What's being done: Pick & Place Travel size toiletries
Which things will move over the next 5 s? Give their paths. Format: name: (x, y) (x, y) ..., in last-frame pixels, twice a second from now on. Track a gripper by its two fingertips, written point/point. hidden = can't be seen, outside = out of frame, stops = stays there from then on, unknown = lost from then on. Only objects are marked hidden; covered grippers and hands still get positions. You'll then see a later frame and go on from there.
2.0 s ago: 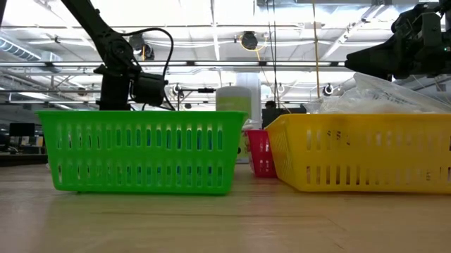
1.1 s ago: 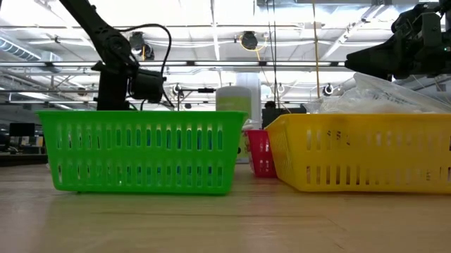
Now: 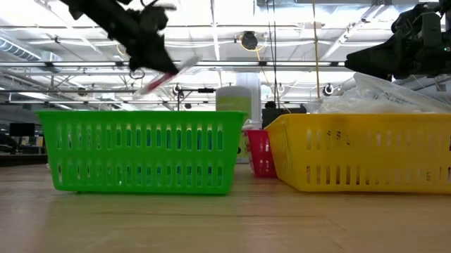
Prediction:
red toothbrush in clear wrapper: (166, 77) (189, 71) (213, 114) hidden hidden hidden hidden hidden hidden hidden hidden
robot's left gripper: (177, 73)/(178, 71) (196, 69)/(195, 68) (205, 107)/(204, 105) (207, 101)/(206, 100) (170, 87)/(172, 88) (135, 115)/(140, 116) (118, 134)/(137, 136) (117, 160)/(134, 162) (103, 149)/(121, 153) (89, 147)/(108, 152) (82, 159)/(102, 163)

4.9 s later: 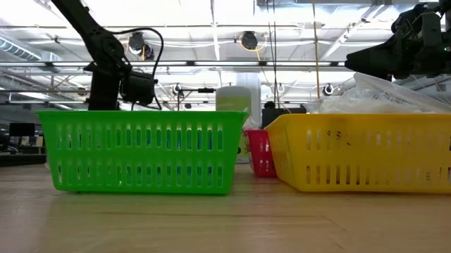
grey-blue toothbrush in clear wrapper: hidden hidden hidden hidden hidden hidden hidden (186, 60) (206, 82) (213, 111) (214, 124)
robot's left gripper: (84, 156)/(105, 160) (82, 164)/(101, 167) (101, 165)/(104, 165) (106, 163)/(107, 163) (109, 159)/(110, 159) (124, 135)/(124, 135) (168, 91)/(169, 91) (191, 61)/(190, 61) (207, 90)/(207, 90) (206, 118)/(205, 118) (205, 130)/(204, 130)

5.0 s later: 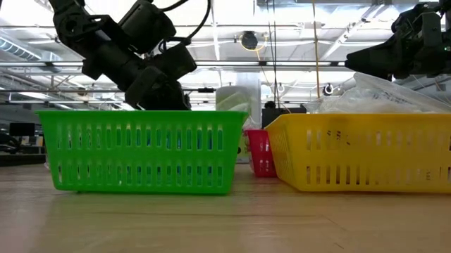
robot's left gripper: (205, 130)/(204, 130) (205, 130)/(205, 129) (208, 127)/(207, 126) (214, 67)/(214, 59) (171, 65)/(177, 62) (142, 88)/(152, 88) (122, 128)/(132, 127) (116, 154)/(126, 156) (115, 161)/(125, 164) (120, 164)/(122, 164) (129, 150)/(130, 150)

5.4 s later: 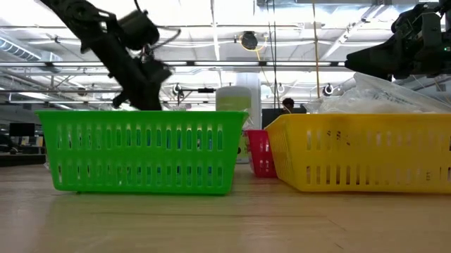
teal toothbrush in clear wrapper: (162, 119) (195, 67) (206, 85) (212, 112) (220, 120) (229, 127) (233, 132) stops
robot's left gripper: (163, 116)/(164, 116) (197, 66)/(197, 65) (208, 78)/(208, 78) (204, 122)/(204, 121) (211, 122)/(210, 120) (220, 108)/(220, 103) (222, 78)/(220, 65) (206, 77)/(214, 71) (146, 135)/(161, 133) (148, 152)/(163, 151) (148, 158)/(161, 158)

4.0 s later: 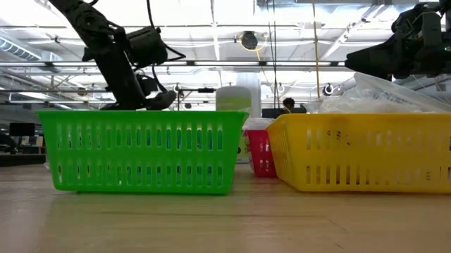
dark oval hairbrush in clear wrapper: hidden hidden hidden hidden (180, 109) (198, 45) (173, 28) (170, 93) (168, 158) (168, 171) (168, 171)
robot's left gripper: (146, 135)/(161, 133) (148, 152)/(163, 151) (148, 158)/(161, 158) (160, 152)/(160, 152) (176, 106)/(176, 106) (199, 46)/(199, 45) (178, 35)/(178, 35) (169, 57)/(169, 55) (175, 52)/(169, 42) (147, 86)/(149, 86) (103, 126)/(119, 126)

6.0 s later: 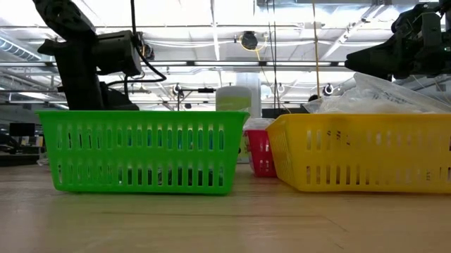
dark oval hairbrush in clear wrapper: (168, 171) (168, 171) (168, 171) (168, 171) (168, 171) (168, 171) (169, 171) (173, 171) (175, 171) stops
dark oval hairbrush in clear wrapper: hidden hidden hidden hidden (199, 60) (188, 55) (171, 97) (164, 141) (163, 144) (162, 147) (161, 149)
robot's left gripper: (95, 159)/(105, 159) (108, 154)/(108, 154) (134, 132)/(134, 132) (158, 109)/(158, 109) (187, 85)/(187, 85) (183, 33)/(183, 33) (172, 111)/(172, 111) (174, 100)/(173, 94) (176, 36)/(174, 18) (169, 122)/(166, 104) (181, 97)/(178, 77)

